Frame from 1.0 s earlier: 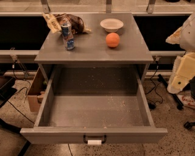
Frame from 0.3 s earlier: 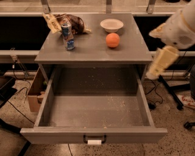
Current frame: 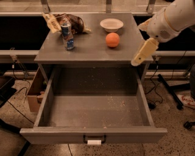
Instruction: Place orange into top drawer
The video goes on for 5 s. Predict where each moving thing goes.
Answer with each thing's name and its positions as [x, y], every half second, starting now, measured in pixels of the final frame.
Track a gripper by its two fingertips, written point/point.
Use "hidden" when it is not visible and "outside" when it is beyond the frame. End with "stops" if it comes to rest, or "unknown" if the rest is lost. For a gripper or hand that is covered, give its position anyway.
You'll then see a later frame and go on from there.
orange: [113, 40] [113, 40] [113, 40] [113, 40] [113, 40] [110, 41] [112, 41] [115, 40] [119, 39] [125, 57] [131, 75]
robot gripper with yellow fingers: [134, 63]/[139, 27] [119, 49]/[132, 23] [111, 43]/[126, 23] [105, 42]/[122, 25] [103, 43]/[115, 32] [103, 43]/[111, 36] [106, 43]/[112, 36] [109, 43]/[115, 35] [112, 43]/[118, 34] [118, 61]/[124, 51] [125, 80]/[129, 69]

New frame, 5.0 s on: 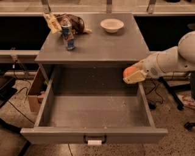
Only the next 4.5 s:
orange: [131, 75] [128, 77] [115, 88] [101, 98] [93, 105] [93, 105] [93, 105] [93, 106] [94, 109] [94, 109]
robot gripper with yellow fingers: [125, 80]/[129, 69] [122, 83]/[126, 72] [109, 93]/[113, 82] [96, 104]/[100, 93] [88, 112]/[92, 100] [88, 112]/[92, 100] [88, 112]/[92, 100] [87, 113]/[94, 98] [86, 118]/[98, 92] [87, 117]/[101, 88]

